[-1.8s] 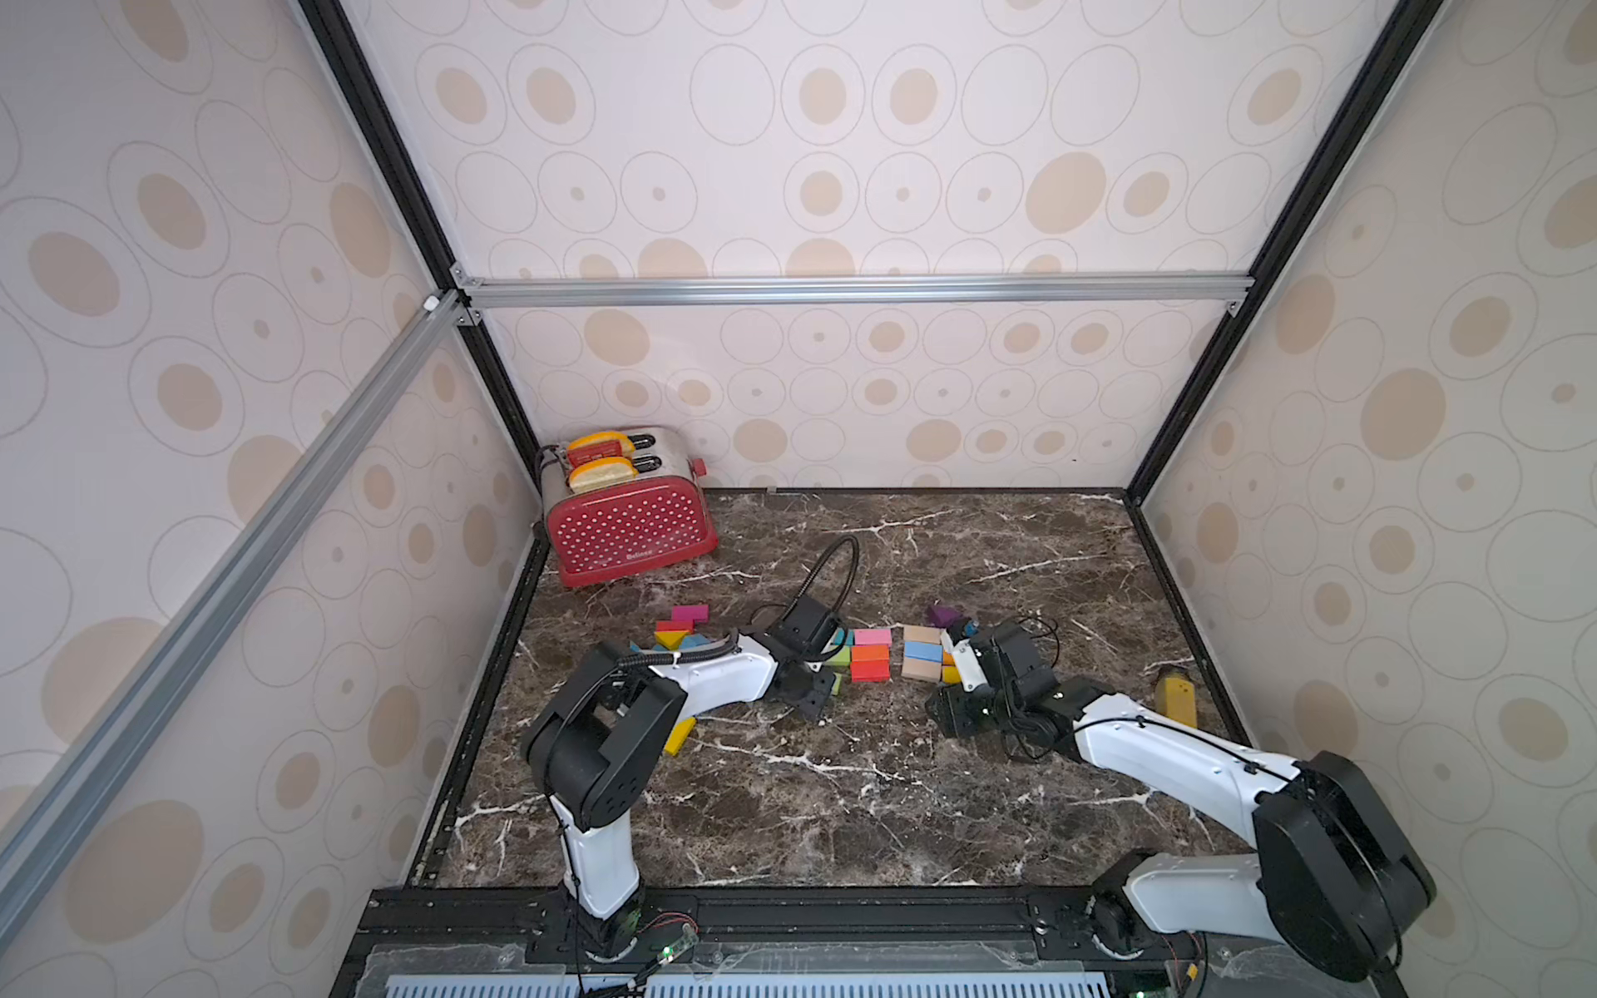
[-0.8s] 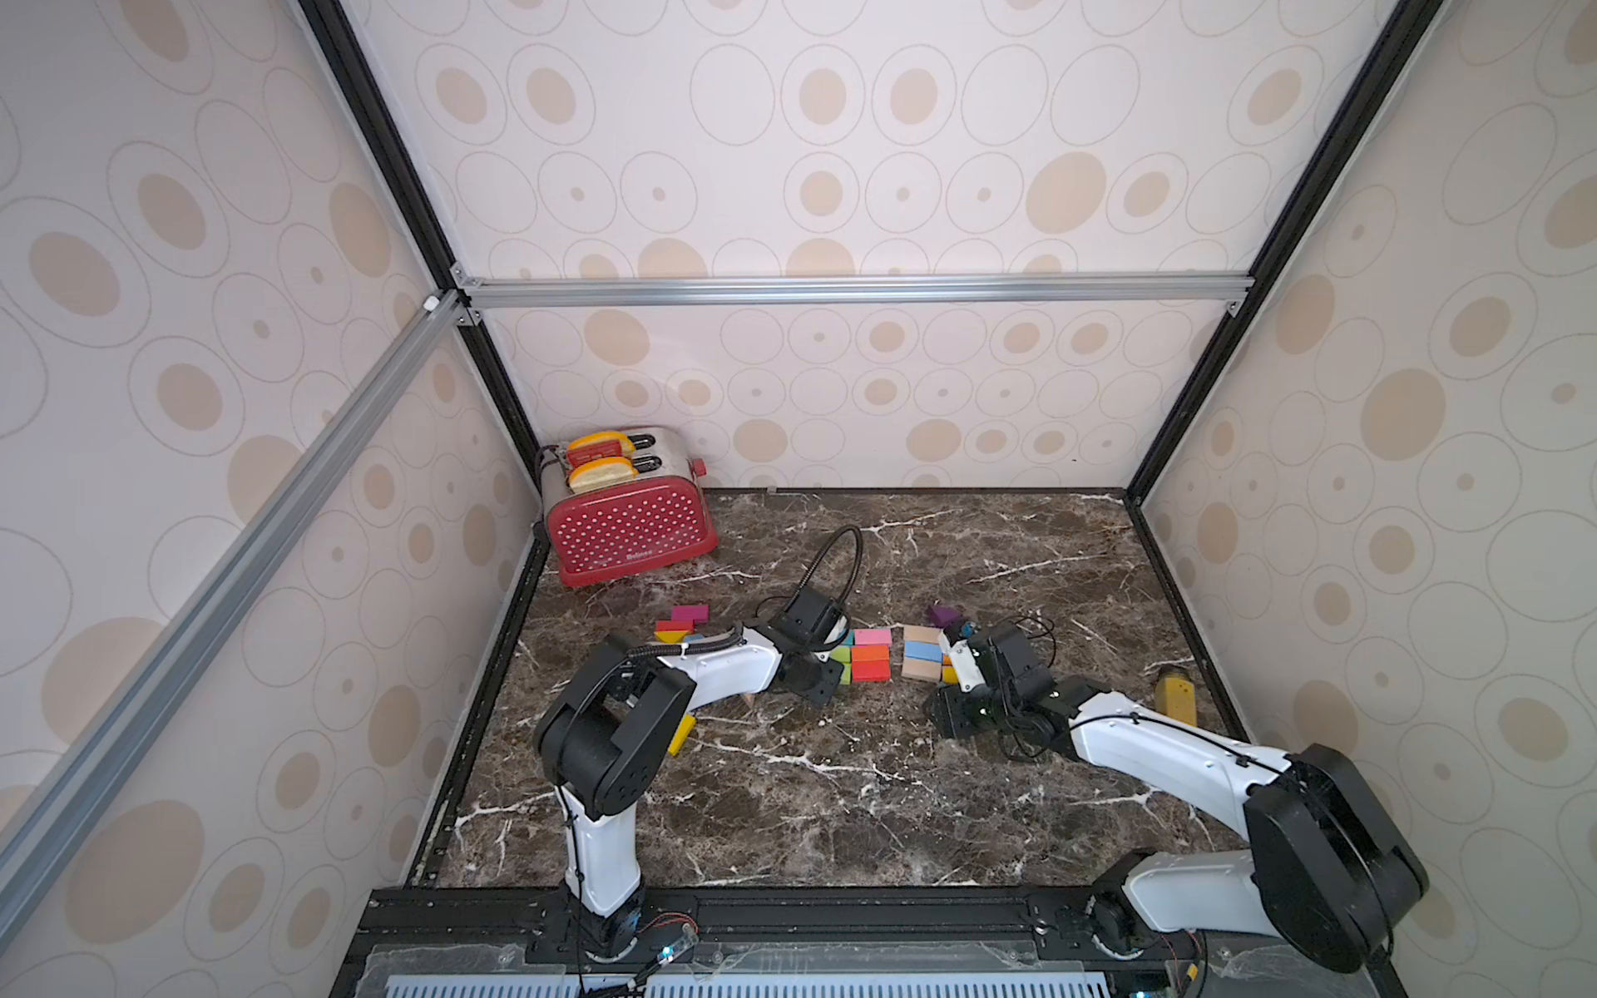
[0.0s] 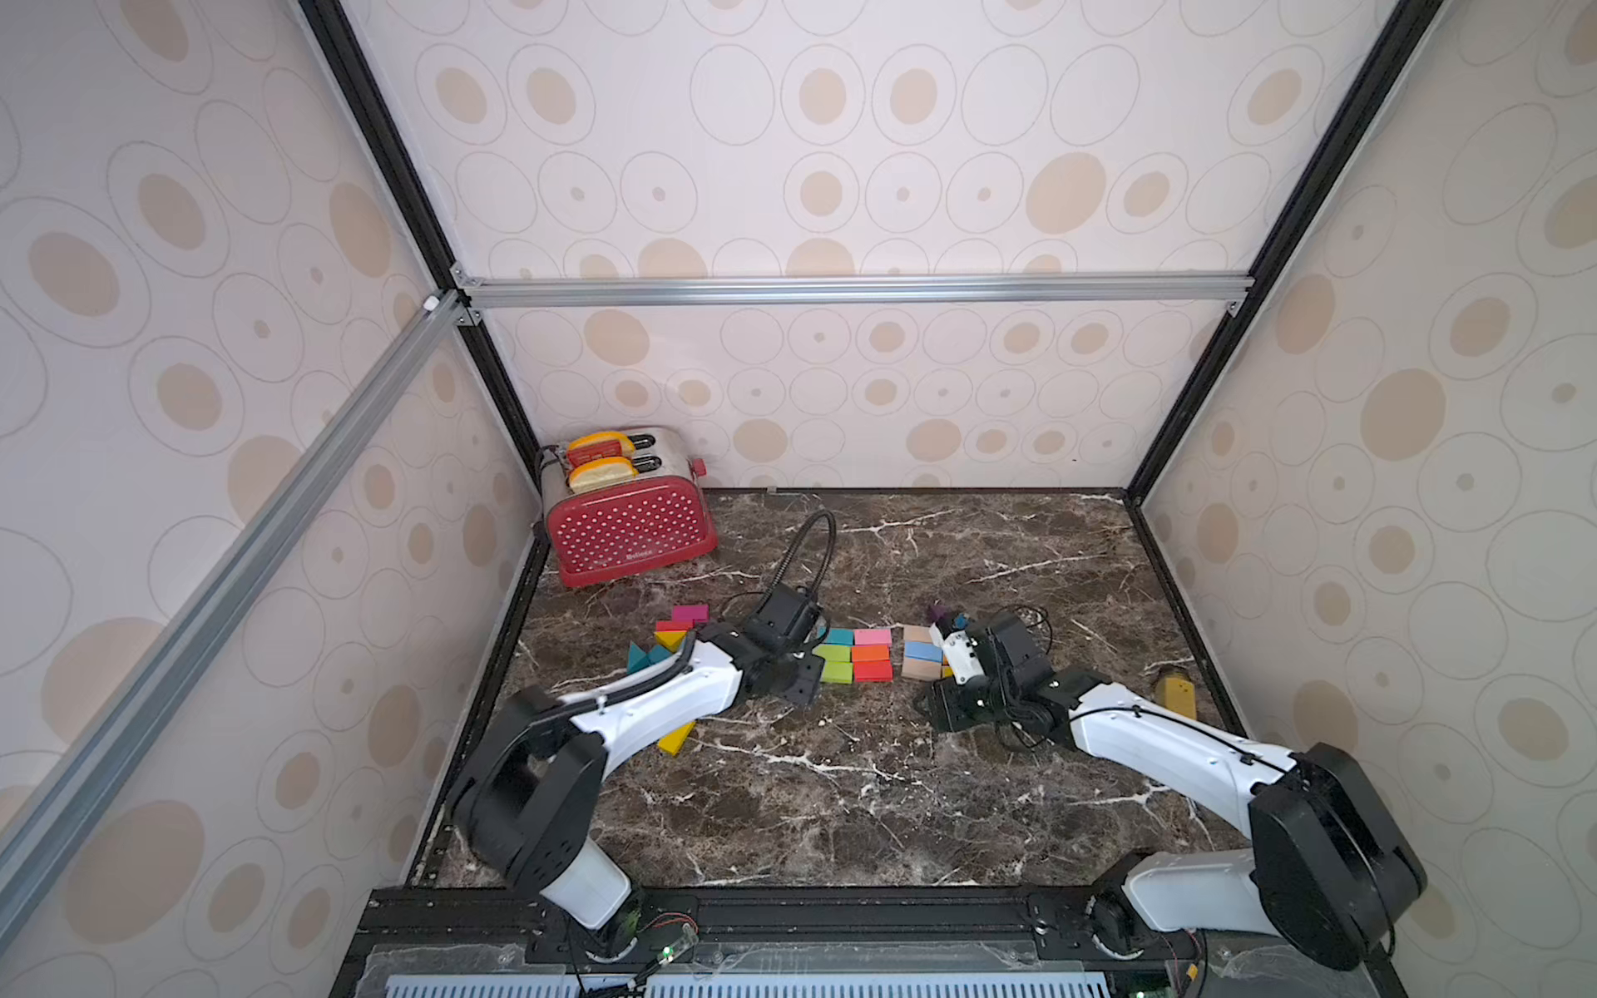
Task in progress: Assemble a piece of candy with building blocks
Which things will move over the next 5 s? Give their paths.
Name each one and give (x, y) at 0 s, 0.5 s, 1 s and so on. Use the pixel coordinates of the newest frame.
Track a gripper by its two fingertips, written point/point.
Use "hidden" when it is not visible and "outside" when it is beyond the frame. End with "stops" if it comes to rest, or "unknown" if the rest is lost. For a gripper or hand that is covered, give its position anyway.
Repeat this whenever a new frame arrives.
robot's left gripper: (782, 670)/(814, 678) (639, 656)/(699, 650) (596, 686)/(663, 675) (596, 686)/(664, 676) stops
robot's right gripper: (916, 701)/(946, 697) (789, 675)/(820, 654) (736, 702)/(766, 674) (740, 698)/(761, 680) (750, 702)/(764, 687) (737, 695)/(759, 670) (740, 694)/(755, 677) (759, 702)/(769, 688) (830, 712)/(838, 696) (844, 718)/(851, 701) (846, 722)/(855, 699)

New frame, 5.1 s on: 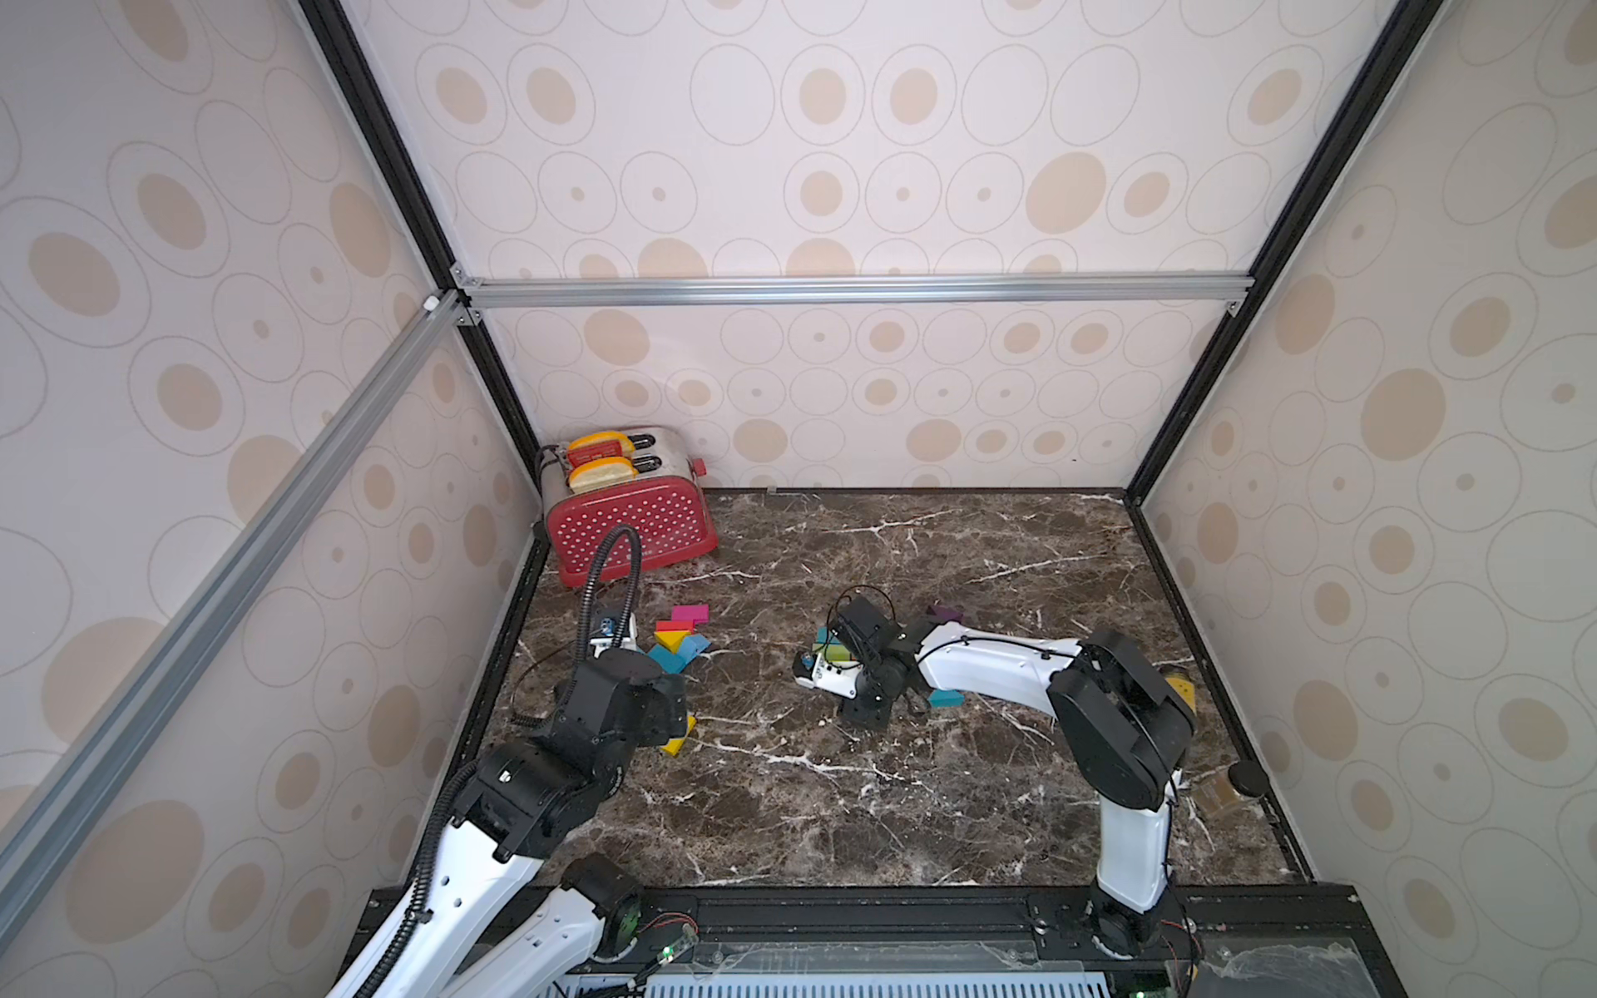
robot's right gripper: (846, 722)/(855, 698) (847, 693)/(860, 672) (861, 740)/(869, 735) (856, 729)/(868, 724) (850, 722)/(863, 718) (841, 715)/(856, 713) (833, 704)/(857, 696) (839, 706)/(862, 679) (836, 708)/(857, 682) (837, 704)/(859, 684) (832, 682)/(859, 663)

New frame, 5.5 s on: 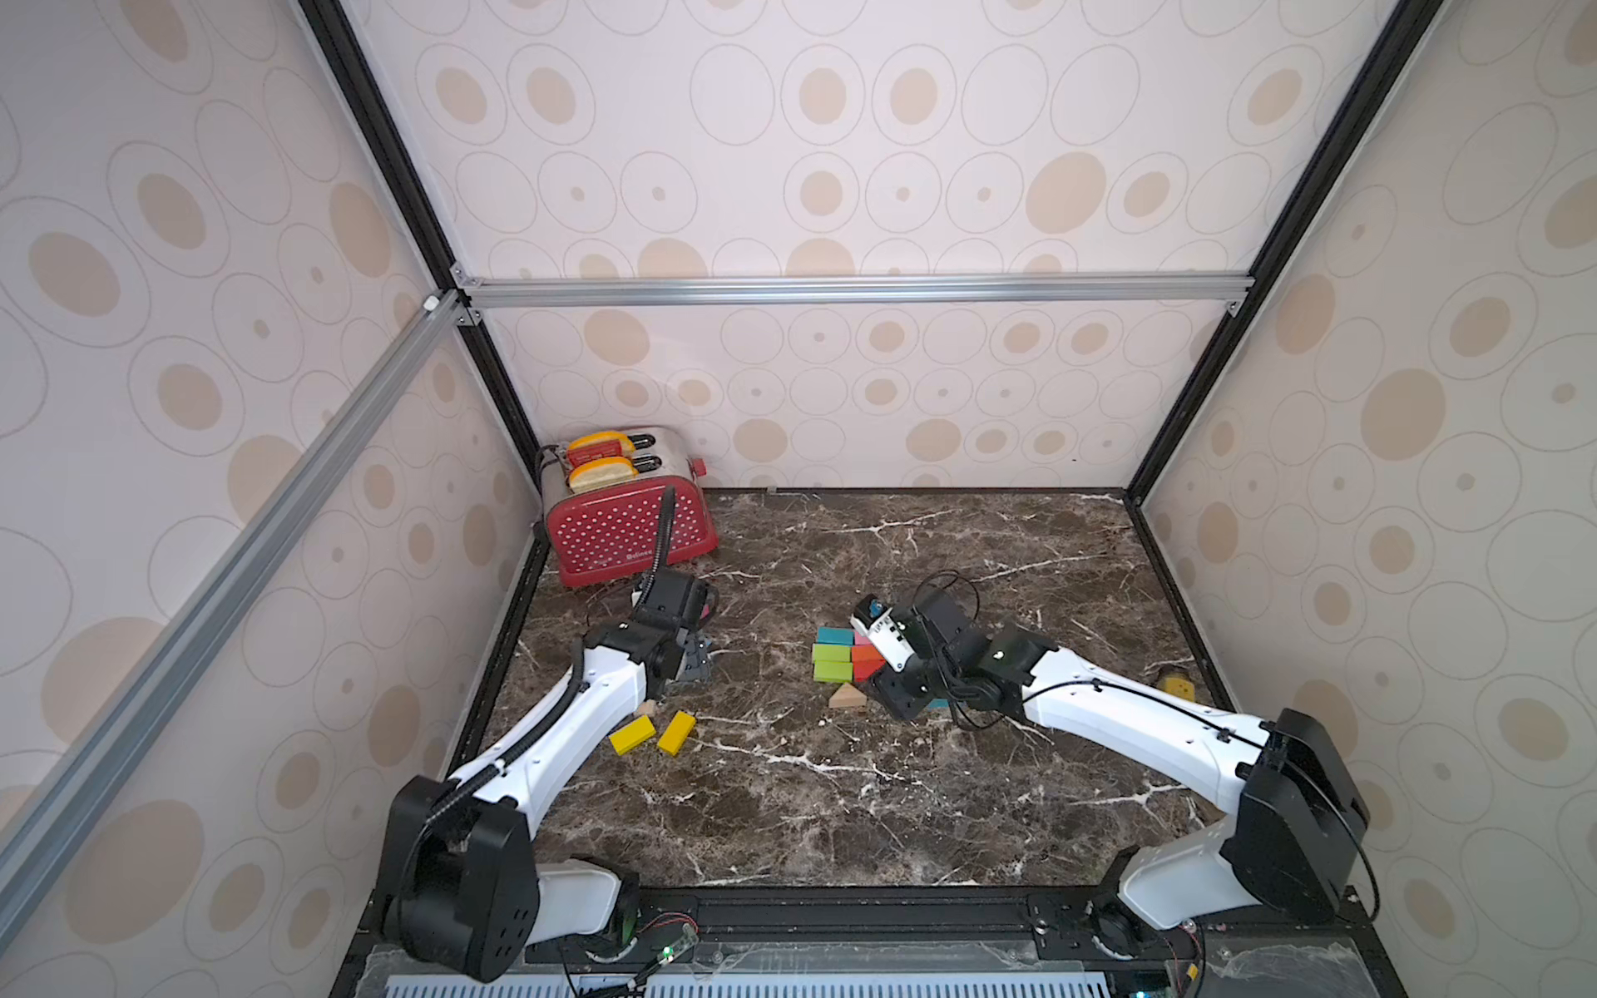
robot's left gripper: (632, 669)/(687, 655) (613, 668)/(650, 649) (628, 668)/(655, 655) (631, 663)/(651, 654) (633, 662)/(648, 654) (631, 651)/(646, 644) (729, 584)/(745, 583) (809, 580)/(820, 587) (849, 583)/(856, 593) (859, 611)/(864, 622) (857, 610)/(860, 622)
robot's right gripper: (868, 687)/(897, 667) (880, 706)/(909, 686) (878, 709)/(906, 688) (877, 711)/(905, 690) (877, 713)/(904, 693) (877, 715)/(904, 695) (904, 701)/(934, 684) (928, 706)/(958, 692) (927, 709)/(958, 696) stops

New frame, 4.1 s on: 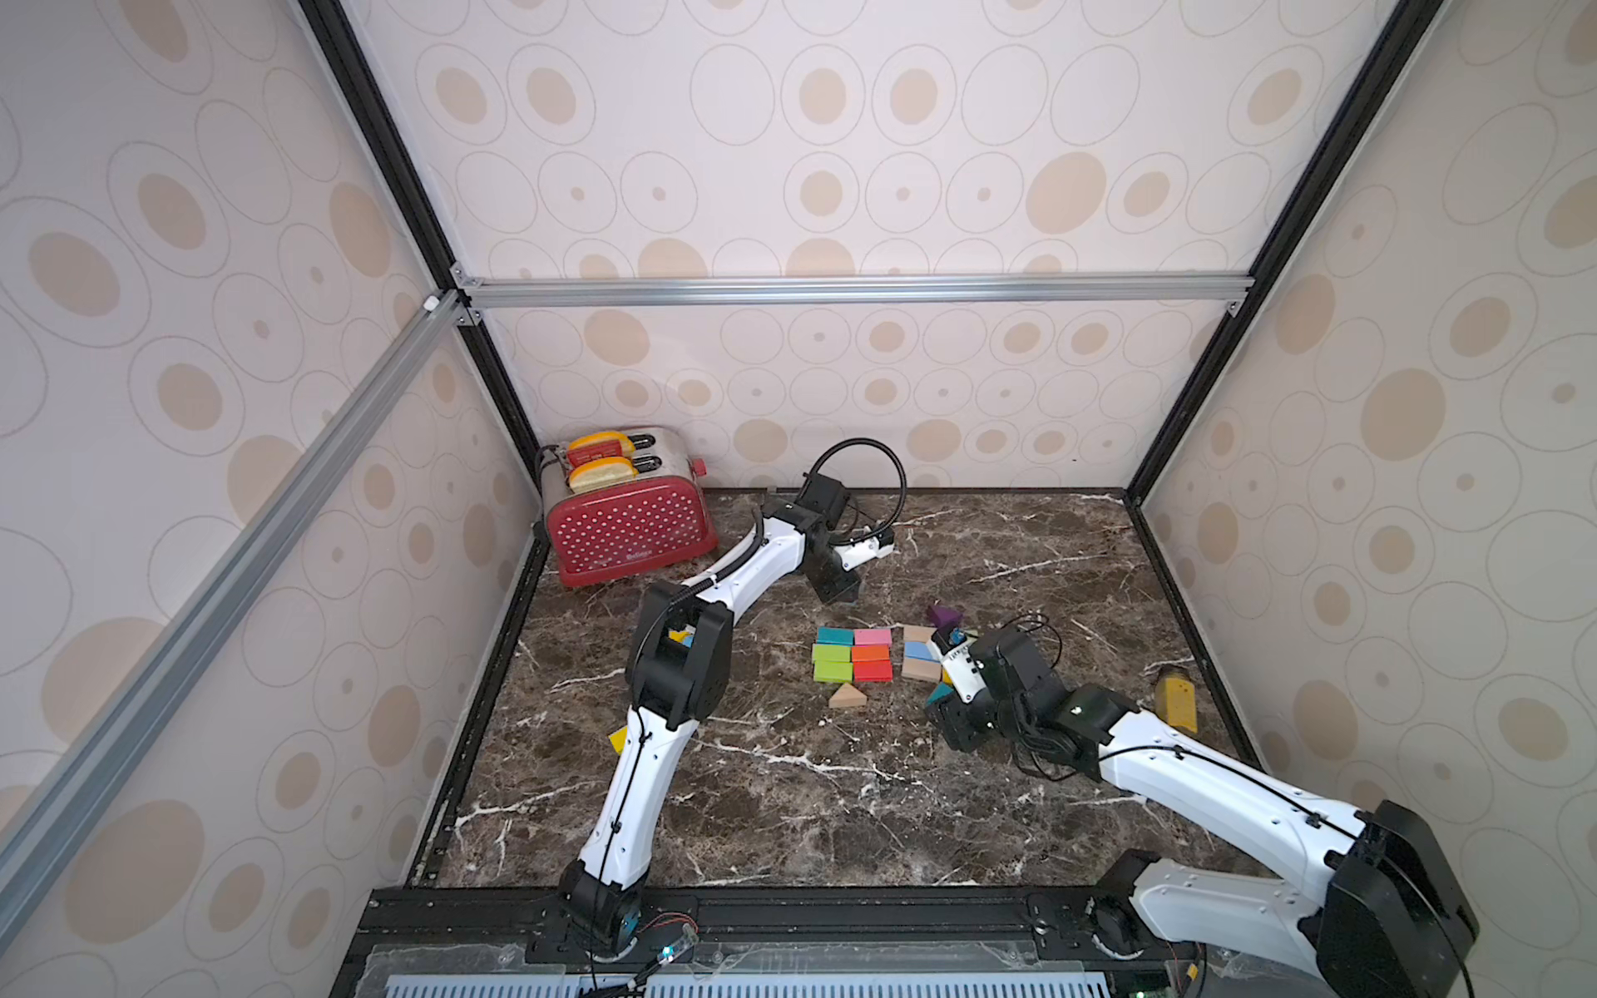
robot's left gripper: (850, 588)/(857, 598) (858, 612)/(863, 623) (857, 610)/(860, 623) (854, 605)/(861, 630) (808, 497)/(838, 526) (623, 594)/(699, 599) (549, 679)/(630, 664) (594, 687)/(667, 671) (656, 720)/(711, 705) (673, 733)/(718, 721) (676, 729)/(713, 719)
robot's right gripper: (927, 710)/(958, 696) (927, 716)/(957, 702) (927, 719)/(957, 706) (927, 720)/(957, 707) (930, 704)/(962, 691) (864, 667)/(900, 651) (750, 663)/(777, 639) (724, 656)/(747, 632) (805, 673)/(831, 650) (838, 698)/(865, 673) (840, 699)/(867, 675)

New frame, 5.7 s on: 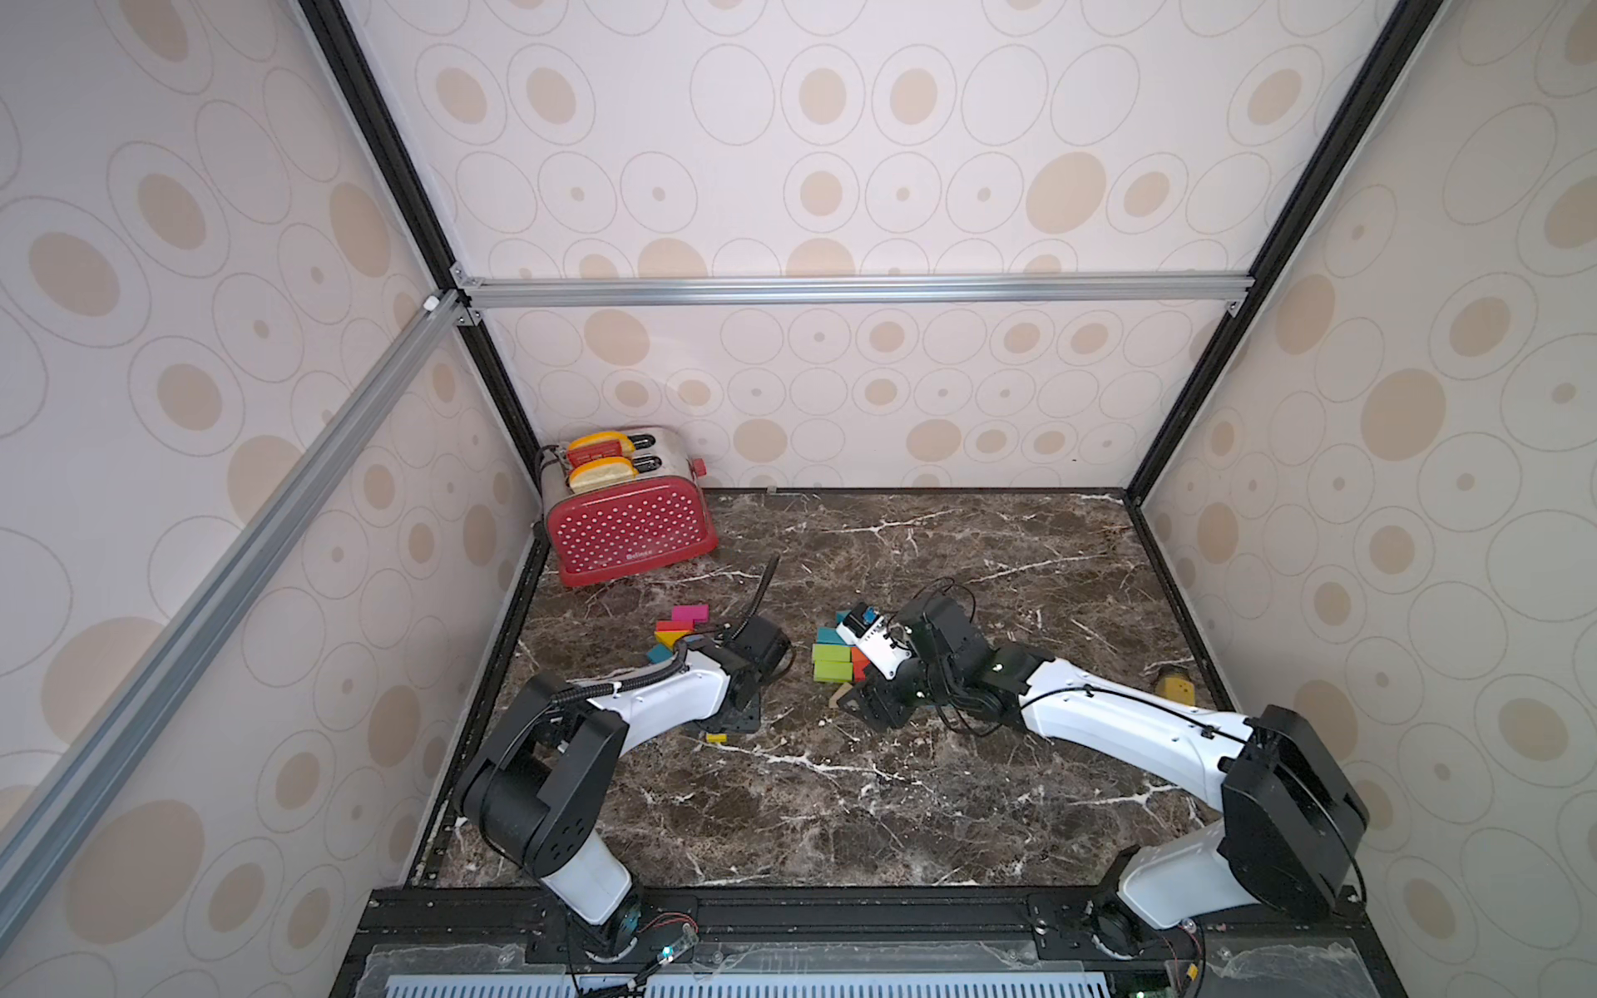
yellow cylinder block: (716, 729) (719, 729) (729, 724) (759, 664) (764, 644) hidden hidden hidden hidden (779, 634) (779, 634)
robot's left gripper: (704, 718)/(738, 716) (700, 714)/(740, 712) (720, 715)/(736, 712) (748, 658)/(761, 651) (748, 641)/(757, 629) (780, 648)/(786, 635) (787, 642)/(791, 628) (777, 644)/(781, 630) (769, 641)/(773, 626) (759, 651)/(774, 607) (579, 617)/(622, 559)
robot's right gripper: (839, 702)/(867, 678) (840, 704)/(868, 681) (842, 706)/(870, 683) (849, 706)/(877, 683) (866, 710)/(895, 685) (896, 713)/(926, 688) (911, 725)/(942, 699) (910, 726)/(941, 700) (909, 728)/(940, 702) (911, 727)/(943, 701) (855, 690)/(883, 662)

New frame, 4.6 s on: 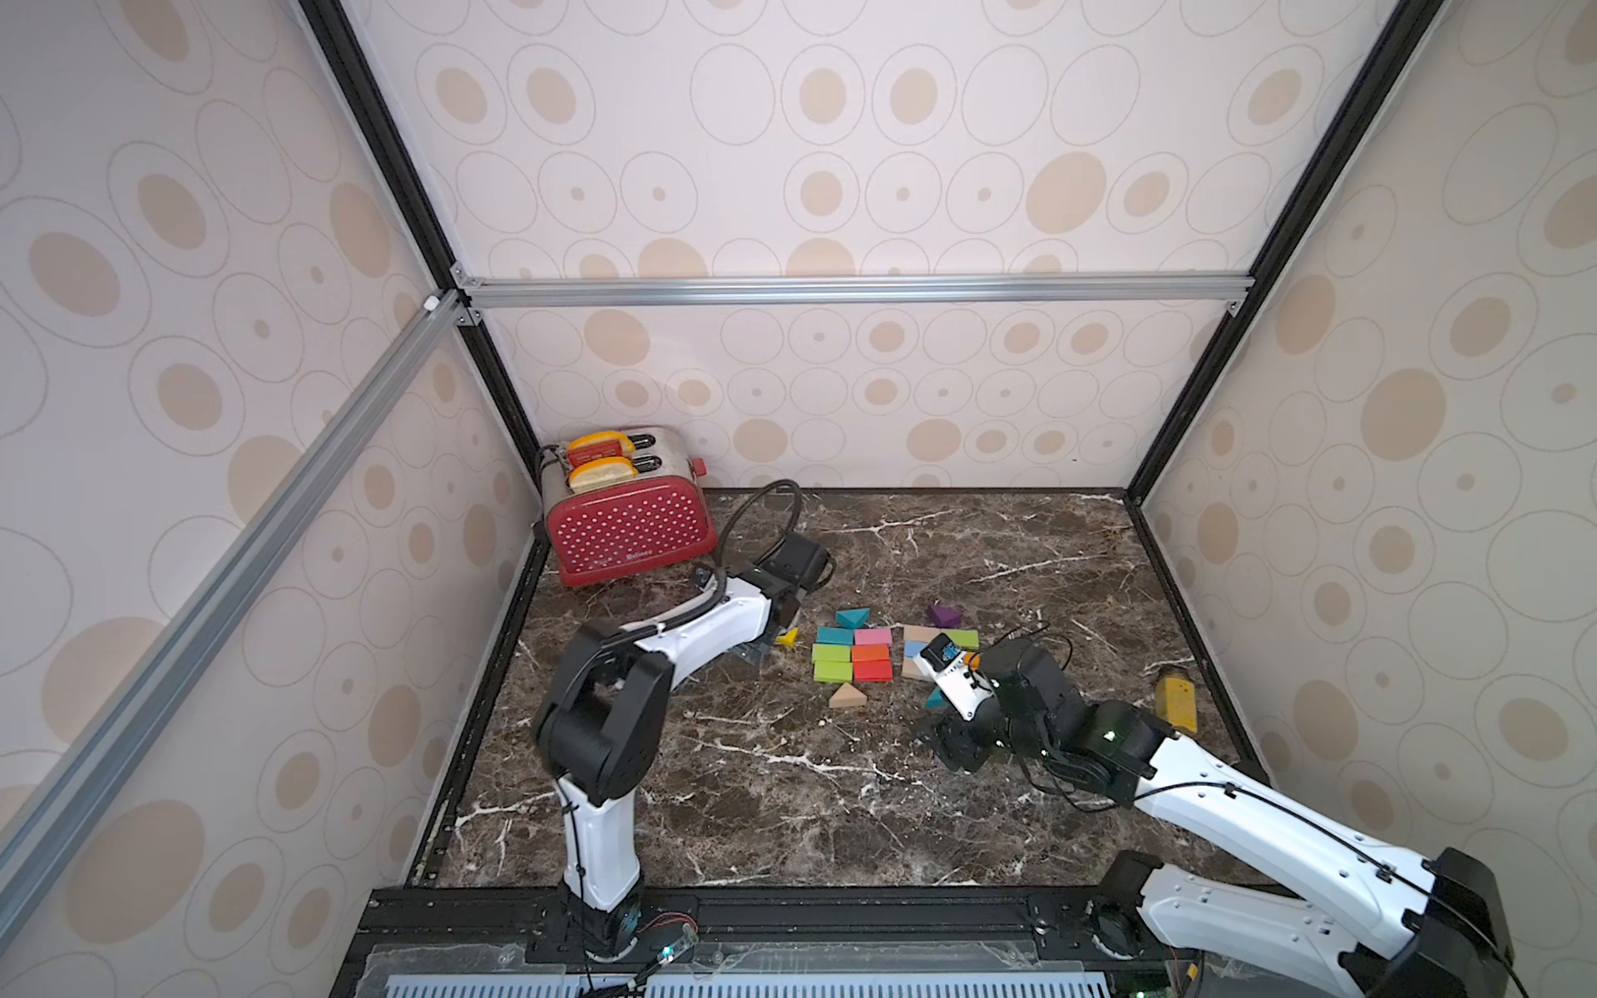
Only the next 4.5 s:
robot's left gripper: (740, 639)/(765, 587) (553, 651)/(604, 596) (566, 700)/(628, 659) (610, 673)/(662, 636) (664, 614)/(713, 600) (667, 621)/(712, 613) (678, 617)/(714, 611) (682, 616)/(714, 612) (721, 624)/(754, 623) (725, 628)/(757, 627)
robot's right gripper: (911, 725)/(943, 699) (807, 659)/(831, 631) (722, 622)/(738, 595) (762, 652)/(779, 629) (821, 669)/(842, 643) (833, 675)/(856, 650) stops

